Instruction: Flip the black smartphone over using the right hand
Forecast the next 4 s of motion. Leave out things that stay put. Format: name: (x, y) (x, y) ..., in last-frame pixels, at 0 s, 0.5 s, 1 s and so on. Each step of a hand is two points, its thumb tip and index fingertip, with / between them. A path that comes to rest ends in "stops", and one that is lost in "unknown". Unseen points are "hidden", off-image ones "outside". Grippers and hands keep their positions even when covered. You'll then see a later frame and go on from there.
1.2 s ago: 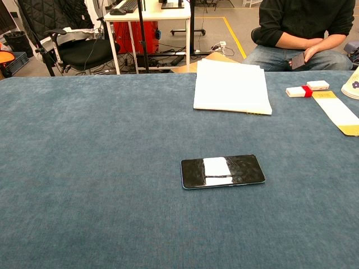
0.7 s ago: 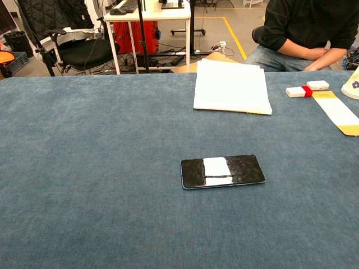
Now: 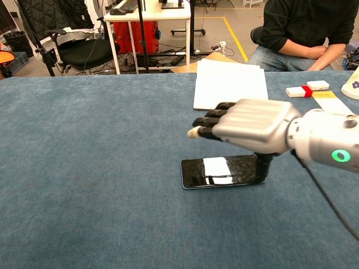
black smartphone with light blue back: (222, 171) (222, 171) (222, 171) (216, 167) (203, 151) (193, 139) (193, 152) (201, 173) (209, 184)
five-fingered robot hand: (256, 182)/(189, 134) (230, 190)/(175, 151) (228, 189)/(181, 158) (221, 185)/(179, 152) (204, 164)/(177, 125) (191, 136)/(187, 108) (192, 141)/(198, 125) (206, 157)/(205, 127) (225, 152)/(217, 112)

